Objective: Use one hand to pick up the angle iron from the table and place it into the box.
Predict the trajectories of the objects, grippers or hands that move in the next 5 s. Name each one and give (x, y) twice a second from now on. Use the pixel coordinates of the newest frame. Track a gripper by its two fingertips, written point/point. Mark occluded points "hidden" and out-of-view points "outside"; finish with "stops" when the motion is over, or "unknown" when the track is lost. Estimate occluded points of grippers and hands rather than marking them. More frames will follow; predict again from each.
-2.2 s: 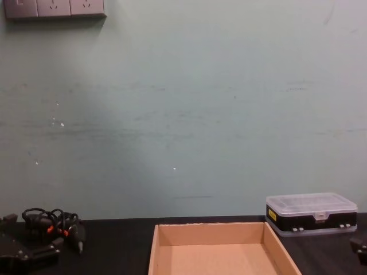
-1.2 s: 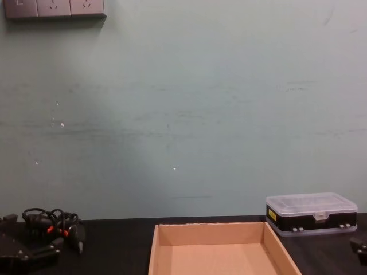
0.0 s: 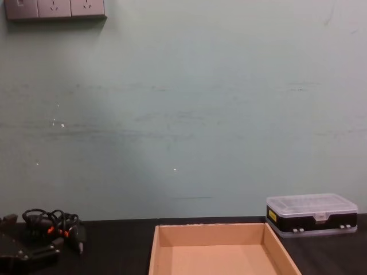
robot's right gripper: outside outside outside outside outside outside outside outside outside outside (298, 232)/(301, 228)

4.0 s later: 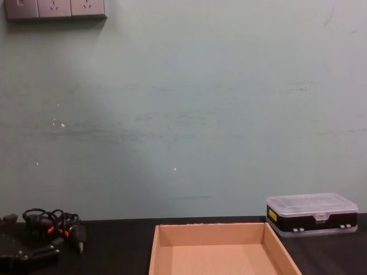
silver angle bracket: hidden hidden (294, 235) (271, 235) (258, 243) (253, 259) (251, 271) stops
robot's right gripper: outside outside (298, 232)/(301, 228) (266, 231)/(269, 228) (255, 239)/(258, 237) (250, 256)/(253, 253) (250, 263)/(256, 256) (248, 254)/(268, 235) (269, 241)/(297, 214) (309, 258)/(332, 225) outside

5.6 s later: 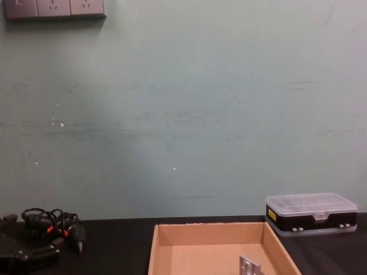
silver angle bracket: hidden hidden hidden hidden hidden hidden (307, 274) (268, 246) (232, 238) (212, 250) (207, 256)
robot's right gripper: outside outside outside outside outside outside outside (246, 246)/(259, 231) (215, 237)/(228, 225) (193, 250)/(207, 238) (189, 257)/(203, 244)

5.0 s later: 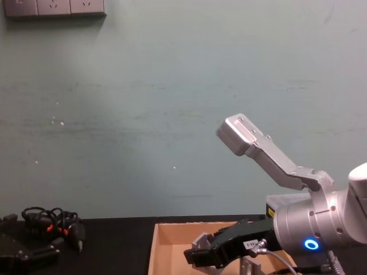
silver angle bracket: (207, 256) (206, 261) (205, 271) stops
robot's right gripper: (189, 257)/(203, 244) (189, 264)/(203, 251) (187, 262)/(214, 238) (197, 243)/(228, 217) (208, 263)/(237, 228) outside outside outside outside outside outside

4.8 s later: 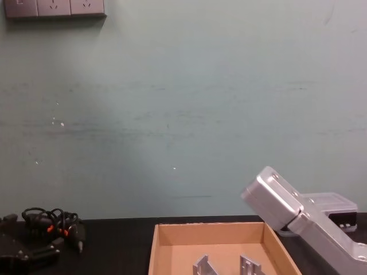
silver angle bracket: hidden hidden (217, 274) (248, 215) (243, 219) (234, 226) (224, 231) (213, 241) (216, 254) stops
robot's right gripper: outside outside outside (238, 217)/(254, 206) (234, 219)/(249, 210) (225, 229)/(238, 220) (214, 235)/(227, 226) (204, 244)/(217, 234) (205, 250)/(219, 238) (202, 238)/(230, 217) (216, 214)/(247, 193)

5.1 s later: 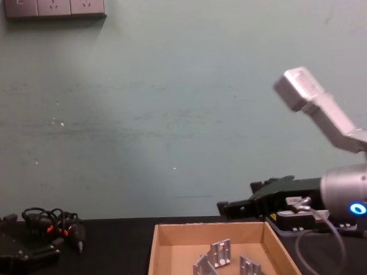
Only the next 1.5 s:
robot's right gripper: (221, 209)/(253, 189) (263, 188)/(298, 166) (299, 205)/(337, 181) (299, 205)/(337, 182)

